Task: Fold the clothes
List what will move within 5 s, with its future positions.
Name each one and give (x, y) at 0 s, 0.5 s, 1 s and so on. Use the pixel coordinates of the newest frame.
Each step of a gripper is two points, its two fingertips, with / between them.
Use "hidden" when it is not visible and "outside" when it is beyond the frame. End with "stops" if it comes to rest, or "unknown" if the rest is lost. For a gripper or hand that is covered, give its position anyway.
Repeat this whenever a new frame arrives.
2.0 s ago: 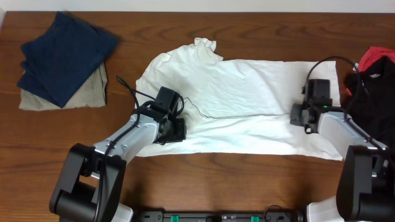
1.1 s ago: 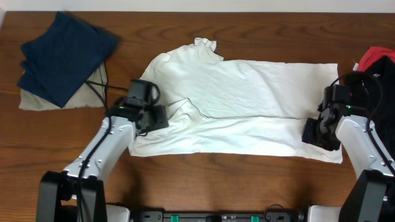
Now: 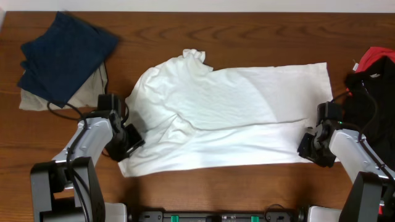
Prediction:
white t-shirt: (223, 119) (220, 128) stops
left gripper: (132, 152)/(135, 150) (130, 151)/(134, 147) (137, 100)/(142, 89) (167, 72)/(168, 60) (184, 68)/(184, 60) (179, 64)/(179, 61) (174, 65)/(174, 62) (171, 75)/(171, 72) (171, 79)/(171, 76) stops
right gripper: (305, 152)/(307, 149) (303, 151)/(305, 146) (295, 122)/(300, 111) (291, 123)/(296, 111) (292, 123)/(296, 112) (295, 118)/(298, 108) (296, 112)/(298, 103) (294, 114)/(296, 105) (294, 116)/(296, 107) (294, 117)/(296, 108) (296, 110)/(298, 101)

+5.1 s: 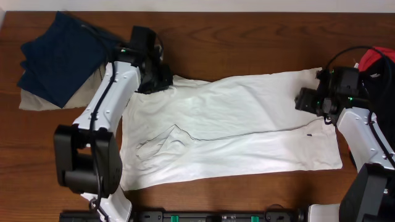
white t-shirt: (222, 129) (223, 129) (223, 129) (222, 131) (222, 135) (220, 143) (220, 144) stops
left gripper: (169, 83)/(170, 80) (167, 88)/(168, 85) (167, 88)/(168, 85) (167, 91)/(167, 87) (164, 96)/(165, 93) (155, 112)/(158, 110) (153, 123)/(158, 120) (151, 133)/(158, 130) (149, 135)/(158, 132) (145, 131)/(155, 128) (143, 131)/(149, 128)
right gripper: (297, 106)/(299, 97) (295, 94)/(297, 84) (299, 75)/(302, 67) (307, 81)/(309, 76) (317, 90)/(318, 87) (328, 108)/(330, 104) (329, 114)/(330, 109) (329, 120)/(330, 113) (324, 127)/(326, 120) (318, 140)/(321, 136) (317, 150)/(322, 153)

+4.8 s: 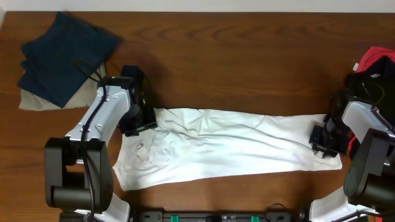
left gripper: (143, 129)/(149, 126) (143, 132)/(148, 130) (142, 136)/(145, 134) (138, 143)/(141, 141) (134, 145)/(139, 142) (137, 141)/(146, 134) (157, 148)/(164, 141) (177, 155)/(181, 147) (195, 171)/(198, 167) (181, 162)/(189, 154) (155, 143)/(163, 135)

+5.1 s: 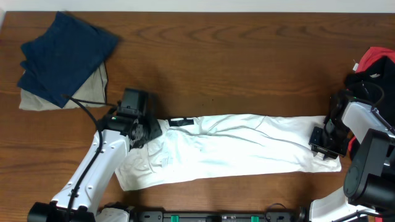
white t-shirt: (220, 149) (220, 149) (219, 149) (218, 149) (218, 149) (218, 149) (218, 149) (222, 147) (226, 144) (211, 146) (208, 146)
left gripper: (150, 139)/(158, 131) (141, 133)/(144, 130) (125, 130)/(128, 127) (115, 126)/(119, 122) (117, 128)/(123, 122) (119, 133)/(126, 126) (119, 133)/(126, 126) (119, 134)/(126, 126) stops
right gripper: (316, 152)/(322, 154) (316, 152)/(322, 154) (316, 152)/(322, 154) (315, 143)/(320, 141) (316, 135)/(319, 124) (319, 141)/(321, 131) (320, 141)/(320, 135) (322, 132)/(323, 129) (317, 116)/(317, 112) (267, 116)/(267, 112) (252, 120)/(251, 117)

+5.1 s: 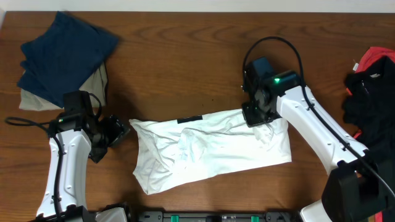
white t-shirt: (208, 146) (208, 146) (208, 146) (208, 146) (208, 146) (208, 147) (208, 147) (208, 148) (209, 148) (212, 147) (186, 140)
left gripper: (120, 137)/(128, 129) (120, 137)/(128, 129) (120, 137)/(128, 129) (120, 137)/(128, 129) (120, 137)/(128, 129) (120, 137)/(128, 129) (128, 144)/(135, 134) (137, 150)/(142, 139) (144, 155)/(148, 145) (151, 157)/(152, 152) (125, 128)/(127, 125)
right gripper: (250, 121)/(249, 118) (247, 126)/(246, 121) (245, 131)/(243, 124) (242, 142)/(240, 135) (239, 156)/(236, 148) (238, 160)/(233, 151) (242, 152)/(238, 144) (245, 144)/(243, 137) (248, 139)/(247, 133) (249, 139)/(247, 133) (262, 134)/(261, 126)

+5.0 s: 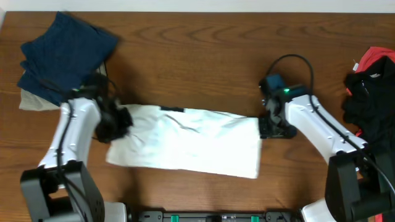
white t-shirt: (186, 140) (174, 136) (190, 140) (196, 143) (193, 143) stops
left gripper: (125, 128)/(127, 125) (134, 106)/(136, 102) (196, 131)/(200, 130) (207, 141)/(210, 140) (187, 130)/(190, 130) (182, 131)/(186, 131) (194, 140)/(198, 140) (190, 140)/(197, 138) (162, 125)/(174, 120) (154, 119)/(165, 112) (147, 112)/(156, 104)
right gripper: (262, 134)/(261, 126) (280, 131)/(280, 122) (280, 131)/(280, 122) (280, 131)/(280, 122) (255, 133)/(254, 124) (233, 141)/(231, 135) (227, 144)/(225, 138) (231, 135)/(229, 128) (238, 117)/(236, 109) (224, 127)/(221, 118) (210, 137)/(205, 128)

